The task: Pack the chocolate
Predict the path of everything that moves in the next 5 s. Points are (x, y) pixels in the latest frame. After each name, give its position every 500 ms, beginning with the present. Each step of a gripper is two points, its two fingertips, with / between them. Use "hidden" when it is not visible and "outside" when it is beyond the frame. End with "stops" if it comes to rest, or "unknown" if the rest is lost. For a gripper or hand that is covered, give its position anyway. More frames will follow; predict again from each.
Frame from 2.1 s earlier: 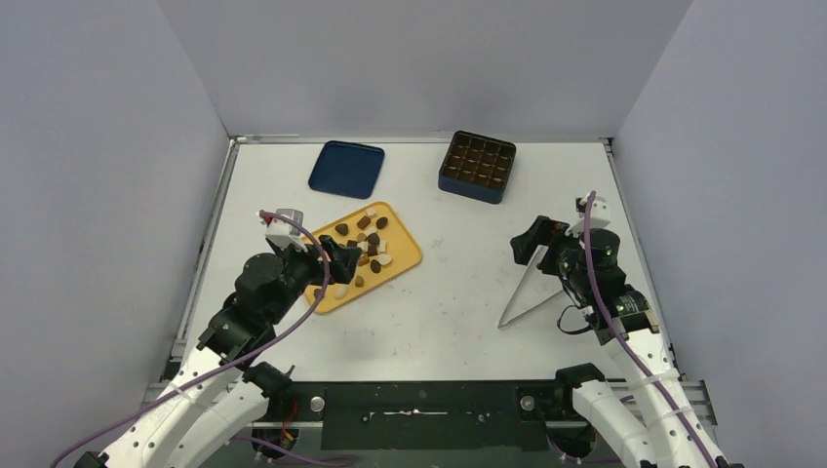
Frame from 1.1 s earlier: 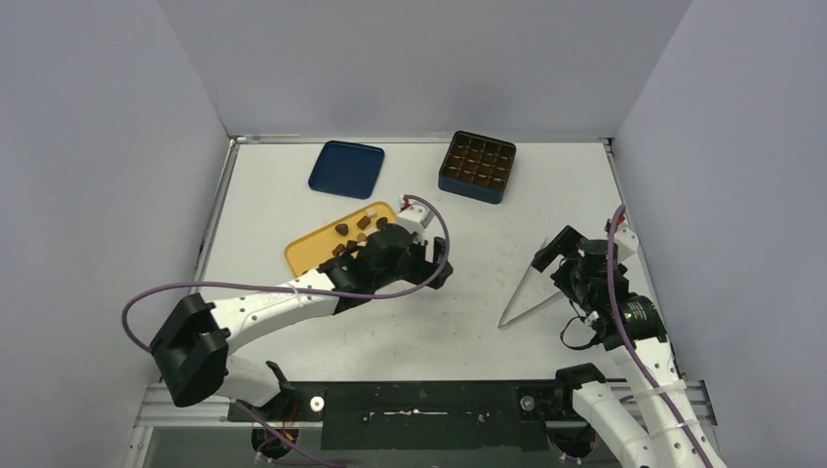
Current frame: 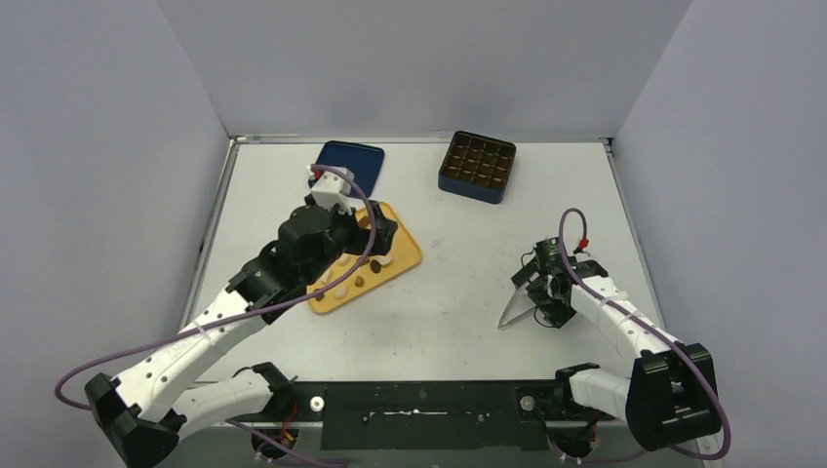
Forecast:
metal tongs: (530, 291) (528, 289) (517, 289) (501, 289) (487, 289) (488, 286) (483, 283) (484, 284) (486, 284) (471, 278) (454, 272)
robot's left gripper: (358, 217)/(395, 222) (327, 239)/(366, 248) (315, 245)/(355, 255) (297, 243)/(339, 250) (293, 244)/(335, 249) (292, 244)/(335, 249) (292, 244)/(334, 250) (292, 245)/(334, 250) (296, 247)/(338, 252) (304, 250)/(345, 256) (297, 249)/(339, 254)
robot's right gripper: (520, 287)/(546, 315) (517, 286)/(540, 313) (508, 286)/(532, 301) (475, 300)/(496, 301) (472, 292)/(508, 294) (472, 280)/(507, 286) (473, 281)/(506, 286) (475, 277)/(507, 281) (480, 283)/(503, 284) (467, 280)/(489, 278) (446, 274)/(467, 267)

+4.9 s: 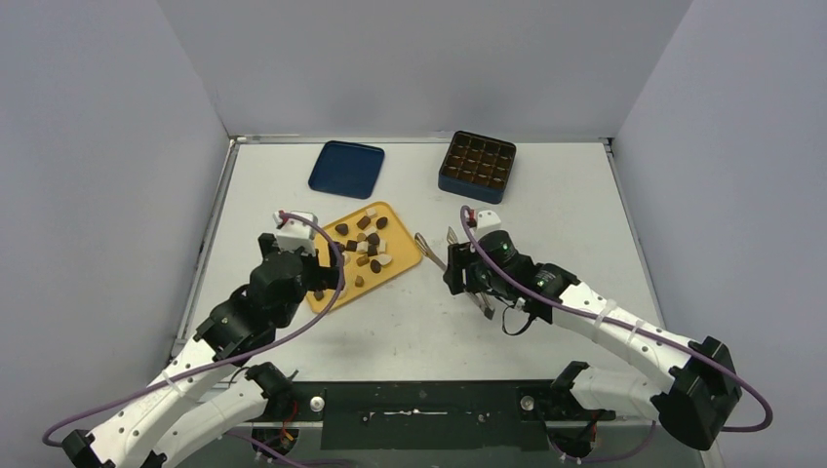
metal tongs: (457, 273) (433, 264) (413, 262) (407, 266) (406, 271) (410, 276) (412, 279) (412, 279) (413, 270) (413, 254) (445, 198)
white oval chocolate: (384, 259) (384, 259) (384, 259) (384, 259) (384, 259) (384, 258) (384, 257) (384, 256) (386, 245) (389, 227) (426, 165)
robot's left gripper: (300, 250)/(341, 255) (268, 248)/(311, 246) (249, 253)/(293, 247) (253, 252)/(296, 247) stops
robot's right gripper: (448, 276)/(469, 270) (427, 268)/(446, 259) (407, 269)/(423, 258) (407, 271)/(421, 263) (402, 277)/(416, 268) (410, 283)/(423, 274) (411, 287)/(421, 280) (412, 287)/(420, 281) (411, 282)/(419, 277) (412, 261)/(420, 256) (440, 198)/(449, 196)

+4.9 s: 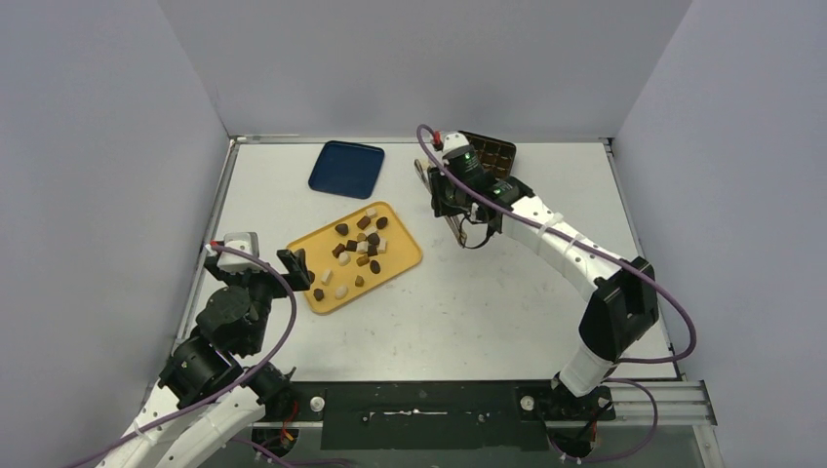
metal tongs: (442, 202) (463, 176) (490, 167) (514, 166) (514, 164) (513, 165) (513, 165) (511, 161) (466, 183) (429, 217) (408, 234)
white oval chocolate: (423, 168) (450, 145) hidden hidden hidden hidden hidden hidden hidden (503, 159) (503, 159)
robot's right gripper: (436, 204)/(445, 202) (459, 176)/(468, 175) (488, 172)/(497, 172) (507, 174)/(516, 175) (508, 166)/(517, 167) (507, 169)/(517, 170) (508, 169)/(519, 171) (508, 170)/(519, 171) (460, 181)/(471, 179) (416, 230)/(426, 225) (404, 239)/(415, 233)

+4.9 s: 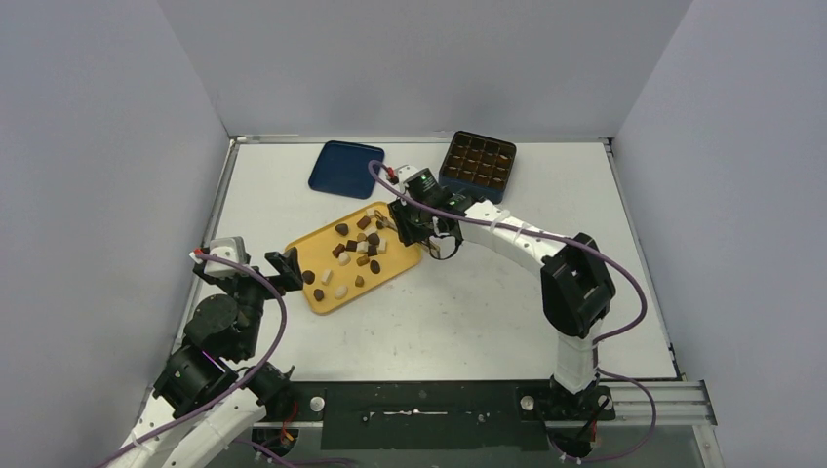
metal tongs: (408, 234) (406, 238) (406, 243) (406, 243) (410, 243) (414, 238) (418, 224) (455, 190) (499, 164) (506, 167) (506, 162)
dark oval chocolate: (381, 222) (381, 222) (381, 222) (381, 222) (384, 222) (388, 217) (393, 200) (438, 162) hidden hidden hidden
robot's right gripper: (404, 237)/(414, 231) (402, 242)/(414, 236) (402, 247)/(413, 241) (402, 249)/(413, 243) (402, 251)/(413, 245) (408, 248)/(414, 244) (409, 236)/(416, 232) (448, 193)/(455, 192) (506, 157)/(513, 157) (498, 172)/(505, 173) (502, 163)/(509, 163)

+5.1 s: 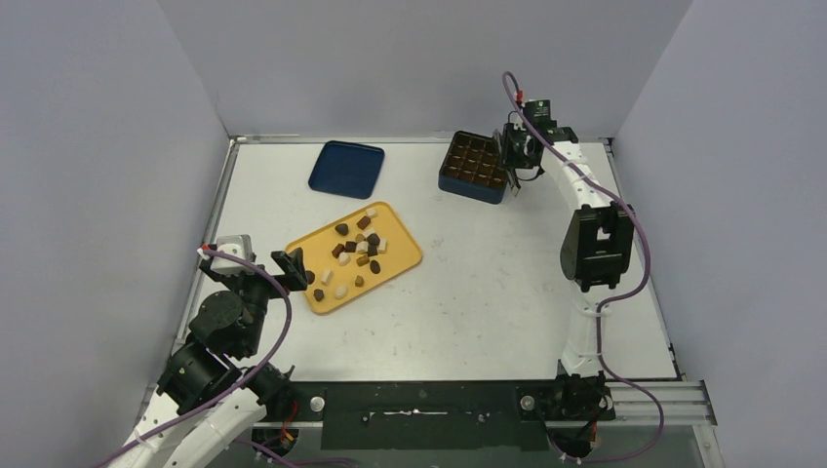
metal tongs: (507, 160) (505, 160) (502, 163) (482, 181) (438, 220) (415, 250) (410, 260) stops
robot's right gripper: (501, 164)/(508, 165) (497, 165)/(508, 166) (498, 164)/(508, 165) (474, 184)/(485, 184) (431, 231)/(441, 227) (409, 255)/(418, 250) (406, 265)/(415, 259) (407, 266)/(418, 258) (408, 271)/(418, 264) stops

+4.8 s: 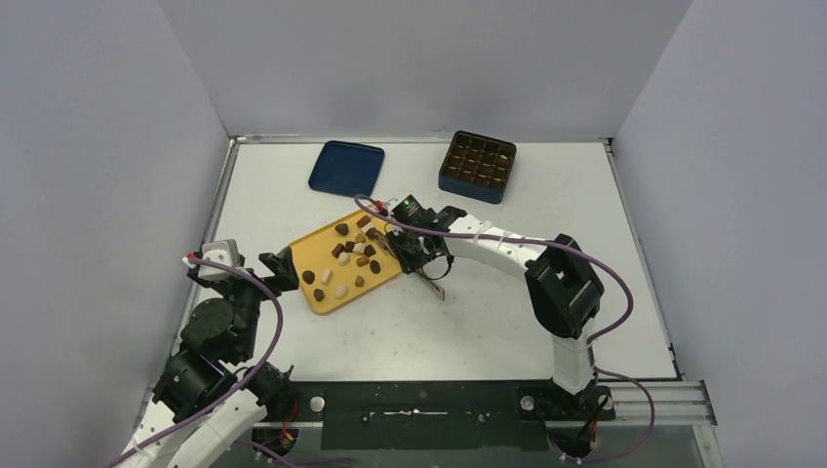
metal tongs: (404, 262) (413, 254) (431, 222) (461, 178) (478, 165) (491, 161) (489, 164) (488, 166) (490, 164) (464, 174) (438, 206)
white rectangular chocolate: (377, 237) (386, 227) (408, 190) (446, 141) hidden hidden hidden (476, 146) (474, 147) hidden hidden
robot's right gripper: (407, 268)/(413, 265) (410, 256)/(415, 253) (427, 228)/(433, 226) (457, 178)/(463, 177) (486, 166)/(492, 166) (488, 163)/(493, 163) (484, 171)/(489, 171) (483, 168)/(492, 168) (483, 167)/(492, 167) (460, 175)/(470, 174) (422, 225)/(431, 221)

